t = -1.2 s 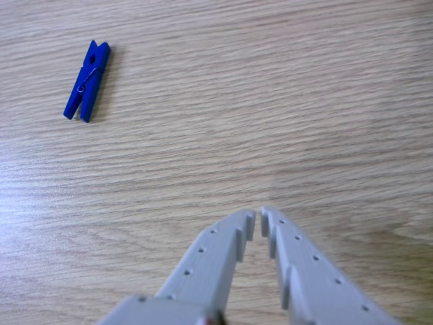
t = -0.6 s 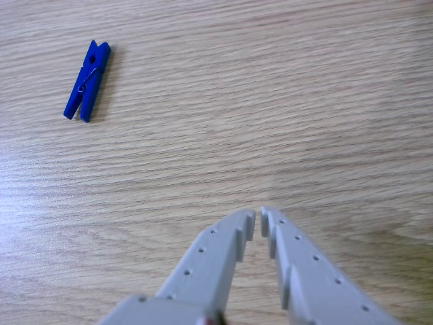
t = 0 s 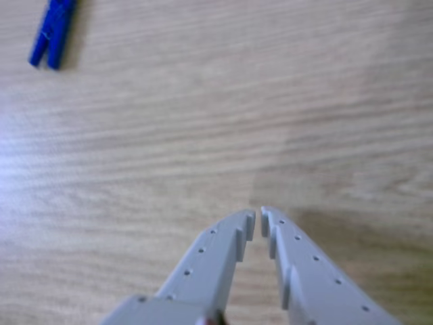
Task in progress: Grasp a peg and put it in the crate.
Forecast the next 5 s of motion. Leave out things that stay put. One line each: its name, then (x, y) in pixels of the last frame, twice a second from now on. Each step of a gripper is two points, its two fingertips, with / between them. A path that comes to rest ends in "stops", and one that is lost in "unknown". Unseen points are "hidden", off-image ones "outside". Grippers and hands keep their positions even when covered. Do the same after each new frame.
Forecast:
blue clothes peg: (56, 22) (81, 16) (262, 137) (216, 184) (206, 197) (232, 222) (249, 232) (249, 232) (249, 232) (249, 232) (248, 238)
white robot gripper: (252, 212)/(265, 209) (252, 215)/(265, 212) (183, 211)/(267, 213) (181, 207)/(263, 209) (182, 208)/(265, 211) (202, 208)/(265, 210) (232, 209)/(267, 210) (232, 209)/(267, 209) (232, 209)/(267, 209) (232, 209)/(266, 210) (227, 208)/(266, 209)

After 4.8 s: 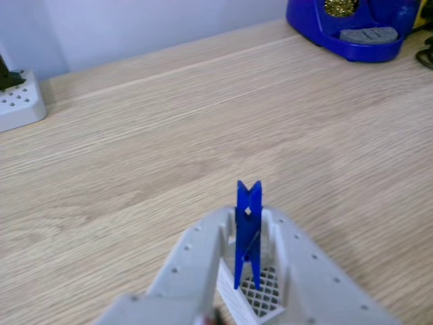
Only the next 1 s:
blue clothes peg: (248, 232) (249, 248) (249, 263)
white robot gripper: (231, 209)/(266, 209) (220, 208)/(265, 209) (209, 207)/(265, 209)

